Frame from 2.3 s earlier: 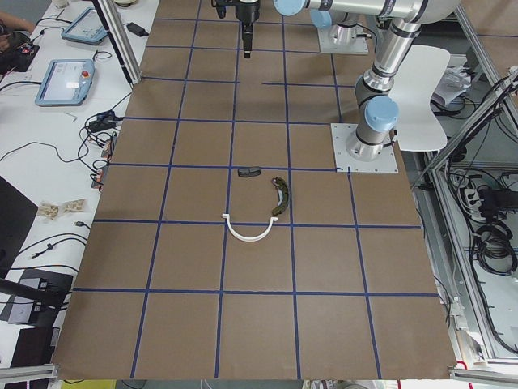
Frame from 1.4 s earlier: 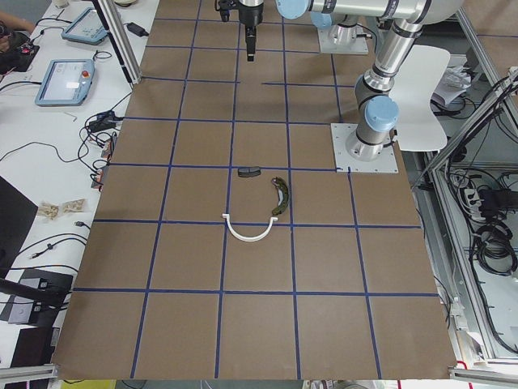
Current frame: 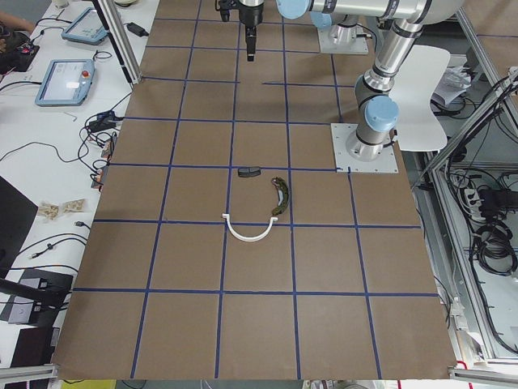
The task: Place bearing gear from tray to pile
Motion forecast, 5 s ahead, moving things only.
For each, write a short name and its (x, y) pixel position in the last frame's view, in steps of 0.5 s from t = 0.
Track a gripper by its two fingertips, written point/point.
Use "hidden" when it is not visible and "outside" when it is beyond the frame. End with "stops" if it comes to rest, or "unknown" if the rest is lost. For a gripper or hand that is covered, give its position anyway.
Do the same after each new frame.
small black bearing gear: hidden hidden hidden hidden hidden (232, 59) (235, 73) (230, 75) (226, 78) stops
robot's left gripper: (251, 61)/(250, 45) (250, 61)/(250, 45) (250, 61)/(249, 45) (249, 61)/(248, 44) (249, 61)/(248, 44) (250, 62)/(249, 45) (250, 62)/(249, 45) (249, 61)/(248, 45) (240, 58)/(238, 42) (230, 60)/(226, 45) (225, 65)/(219, 52)
robot's right gripper: outside outside outside outside (238, 26)/(240, 25) (232, 58)/(235, 58) (233, 72)/(238, 71) (225, 62)/(238, 56) (223, 17)/(233, 8) outside outside

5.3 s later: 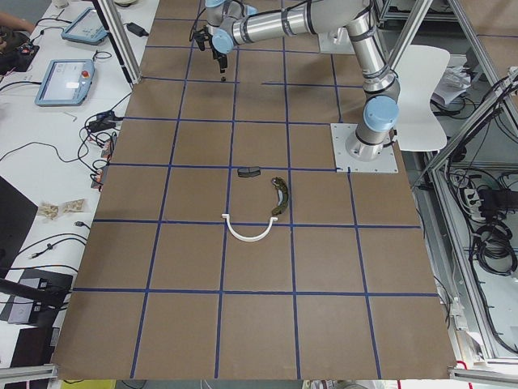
small black bearing gear: (223, 79) (223, 79) (223, 79) (223, 79) (218, 81) (217, 96) (222, 124) (227, 148) (232, 163) (238, 178) (240, 186)
robot's left gripper: (223, 71)/(216, 59) (224, 80)/(218, 68) (225, 82)/(219, 71) (223, 80)/(222, 76) (219, 80)/(218, 77) (216, 94)/(217, 90) (221, 125)/(222, 121) (229, 163)/(230, 158) (239, 184)/(240, 179) (236, 183)/(239, 170) (227, 148)/(231, 130)
robot's right gripper: outside outside outside outside outside outside outside outside (256, 18)/(259, 16) (249, 48)/(253, 47) (242, 73)/(247, 72)

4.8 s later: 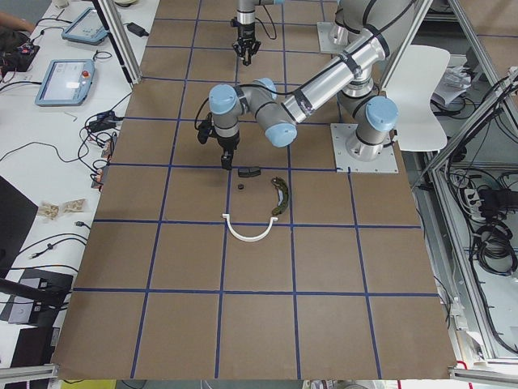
small black bearing gear: (247, 64) hidden hidden hidden (252, 82) (252, 82) (249, 89) (246, 98) (244, 111) (242, 164) (240, 177)
robot's left gripper: (230, 166)/(234, 148) (228, 128)/(230, 111) (235, 103)/(233, 87) (244, 81)/(239, 66) (251, 78)/(246, 65) (254, 84)/(249, 73) (250, 82)/(248, 78) (246, 87)/(246, 84) (243, 115)/(243, 112) (243, 160)/(243, 157) (239, 188)/(240, 185)
robot's right gripper: (245, 65)/(249, 64) (239, 73)/(247, 72) (227, 60)/(242, 57) (222, 23)/(232, 13) outside outside outside outside stops

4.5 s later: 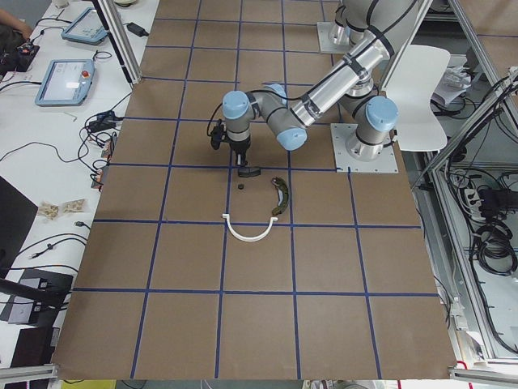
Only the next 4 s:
small black bearing gear: (242, 165) (240, 178) (238, 190) (237, 195) stops
robot's left gripper: (243, 161)/(243, 158) (239, 188)/(240, 185) (236, 195)/(236, 192) (234, 196)/(237, 183) (234, 170)/(237, 155) (236, 120)/(238, 105) (248, 67)/(248, 51) (256, 56)/(257, 41) (253, 53)/(255, 38)

